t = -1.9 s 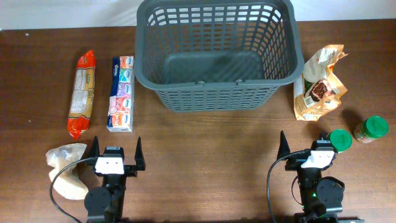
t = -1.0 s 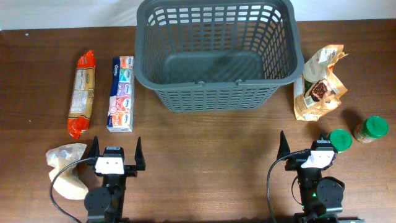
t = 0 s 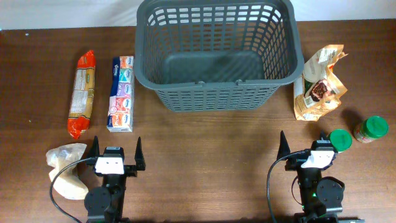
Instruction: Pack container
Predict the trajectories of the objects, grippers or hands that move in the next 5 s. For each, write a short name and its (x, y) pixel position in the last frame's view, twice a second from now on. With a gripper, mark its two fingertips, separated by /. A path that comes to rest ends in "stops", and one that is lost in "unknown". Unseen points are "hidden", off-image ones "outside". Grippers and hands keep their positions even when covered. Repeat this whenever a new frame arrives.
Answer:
robot's left gripper: (104, 137)/(138, 138) (106, 136)/(140, 138) (123, 131)/(156, 143) (89, 152)/(141, 174) (116, 147)/(154, 170) (116, 107)/(153, 132) (98, 145)/(142, 171) stops
robot's right gripper: (284, 133)/(317, 132) (284, 133)/(317, 132) (276, 134)/(310, 126) (310, 142)/(357, 131) (342, 136)/outside (351, 111)/outside (336, 54)/(387, 56) (381, 59)/outside (366, 73)/outside (384, 110)/outside (362, 118)/(390, 145)

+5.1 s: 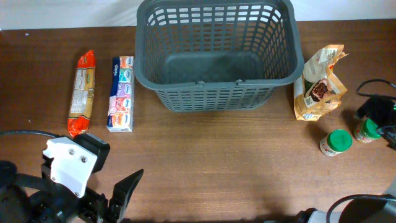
robot's right gripper: (357, 117)/(386, 142) (344, 90)/(372, 106) (350, 106)/(381, 126) (340, 130)/(368, 152) (338, 124)/(365, 146) (331, 131)/(356, 152) (329, 133)/(354, 153) (319, 135)/(345, 153) (315, 136)/(342, 153) (314, 137)/(340, 153) (317, 142)/(334, 152)

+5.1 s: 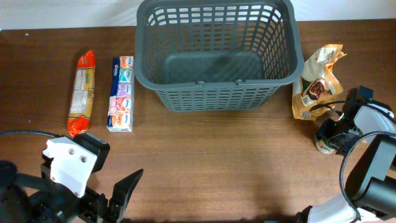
green-lidded jar with white label: (330, 141) (357, 118) hidden hidden hidden hidden (245, 85) stops
robot's right gripper: (317, 142)/(334, 152) (339, 122)/(357, 134) (392, 42)/outside (250, 10)/(271, 12) (230, 56)/(249, 57) (232, 77)/(250, 77) (234, 86)/(252, 86) (235, 92)/(252, 92) (234, 87)/(262, 86) (264, 18)/(299, 24) outside

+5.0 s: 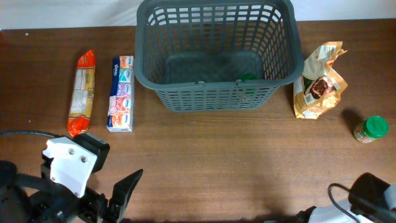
robot's right gripper: outside outside (378, 109)/outside (370, 114)/(388, 141) (364, 118)/(384, 143) (360, 121)/(380, 145) (354, 125)/(374, 148) (355, 129)/(369, 144) (356, 132)/(369, 146) outside (255, 15)/(280, 14)

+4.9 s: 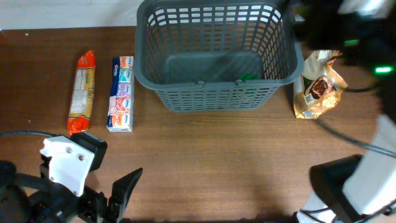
robot's left gripper: (97, 145)/(141, 170) (97, 145)/(141, 170) (97, 145)/(141, 170) (97, 145)/(141, 170) (97, 145)/(141, 170) (97, 145)/(141, 170) (97, 145)/(141, 170) (92, 144)/(137, 167) (89, 144)/(135, 166) (89, 144)/(135, 166) (85, 144)/(132, 164)
robot's right gripper: (276, 7)/(301, 8) (219, 40)/(240, 38) (232, 51)/(251, 52) (223, 69)/(241, 69) (223, 76)/(240, 75) (223, 76)/(240, 75) (220, 75)/(242, 74) (227, 57)/(256, 58) (294, 9)/(333, 17) (374, 35)/outside (337, 67)/(369, 76)

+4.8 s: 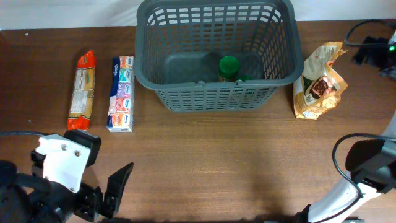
orange and cream food pouch: (319, 81) (319, 81) (319, 81) (319, 81) (320, 82) (318, 81) (339, 62) (342, 44) (339, 28) (307, 33) (275, 37)
robot's right gripper: (353, 61)/(386, 74) (324, 75)/(355, 79) (317, 79)/(346, 80) (308, 84)/(335, 85) (309, 91)/(325, 91) (318, 90)/(318, 90) (333, 66)/(333, 66) (395, 37)/(395, 37) (341, 18)/(342, 18) (257, 31)/(257, 31) (241, 25)/(242, 25)

